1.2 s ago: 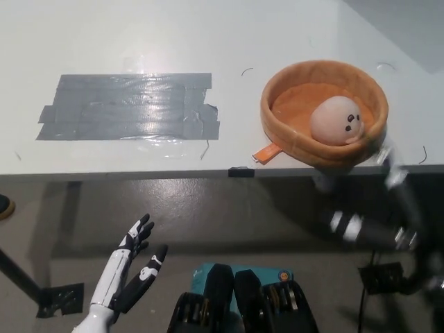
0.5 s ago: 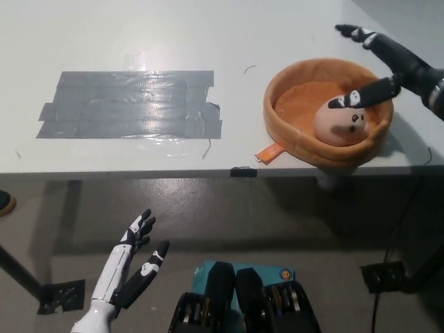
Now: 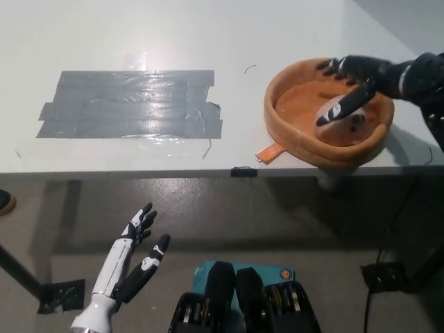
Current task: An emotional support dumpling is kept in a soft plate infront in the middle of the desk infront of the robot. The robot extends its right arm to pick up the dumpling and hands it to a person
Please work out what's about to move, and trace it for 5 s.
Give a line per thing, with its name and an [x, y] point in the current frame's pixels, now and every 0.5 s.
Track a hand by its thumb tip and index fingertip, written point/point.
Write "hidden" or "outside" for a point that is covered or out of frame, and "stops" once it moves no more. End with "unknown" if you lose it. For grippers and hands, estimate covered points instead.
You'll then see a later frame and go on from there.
pale pink plush dumpling: [341, 121] [341, 122] [343, 122] [345, 121] [347, 109] [349, 68] [343, 1] hidden [235, 16] [227, 59] [222, 66]
left robot hand: [167, 235]/[151, 203] [169, 232]/[152, 200] [170, 230]/[153, 197] [171, 227]/[154, 194] [173, 218]/[157, 185] [177, 202]/[160, 168] [179, 190]/[162, 157] [180, 187]/[163, 153] [177, 189]/[164, 157] [179, 191]/[164, 157] [181, 198]/[166, 164]

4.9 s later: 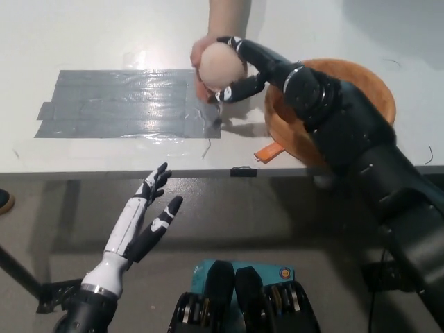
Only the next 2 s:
left robot hand: [180, 197]/[166, 163] [184, 203]/[166, 169] [185, 206]/[166, 172] [182, 207]/[165, 176] [181, 219]/[163, 186]

